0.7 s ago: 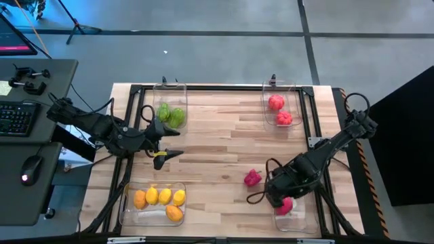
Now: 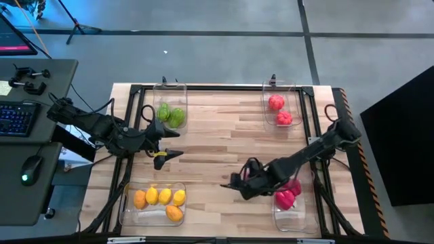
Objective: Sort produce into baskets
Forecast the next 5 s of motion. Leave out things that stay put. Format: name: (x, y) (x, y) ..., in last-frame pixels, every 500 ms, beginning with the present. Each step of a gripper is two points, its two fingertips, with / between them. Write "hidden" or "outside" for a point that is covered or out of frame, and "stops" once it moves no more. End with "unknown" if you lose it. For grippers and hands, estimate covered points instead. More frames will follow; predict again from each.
red bell pepper: (252, 178) hidden hidden (248, 176) (247, 175) hidden hidden hidden (285, 214) stops
robot's left gripper: (180, 136)/(184, 152) (180, 136)/(184, 152) (180, 135)/(184, 152) (180, 136)/(183, 152) (179, 134)/(183, 151) (179, 134)/(183, 150) (179, 134)/(183, 150) (179, 132)/(184, 149) (196, 159)/(186, 178) (209, 113)/(209, 129) (191, 118)/(193, 130)
robot's right gripper: (233, 187)/(250, 191) (245, 177)/(263, 183) (242, 174)/(259, 179) (238, 175)/(253, 178) (245, 177)/(254, 171) (290, 205)/(304, 199) (298, 211)/(313, 205) (303, 215)/(318, 202) (287, 176)/(300, 169) (283, 154)/(284, 148) (283, 142)/(283, 134)

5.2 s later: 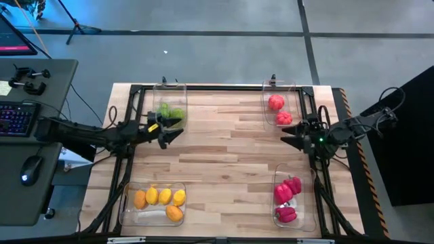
robot's left gripper: (183, 120)/(185, 130) (177, 125)/(179, 133) (177, 125)/(179, 134) (177, 125)/(179, 134) (177, 125)/(179, 134) (169, 121)/(169, 129) (168, 119)/(166, 128) (168, 120)/(167, 129) (169, 123)/(171, 138) stops
robot's right gripper: (280, 139)/(281, 131) (272, 139)/(271, 133) (272, 141)/(267, 131) (265, 141)/(269, 129) (265, 150)/(267, 137) (270, 144)/(270, 131) stops

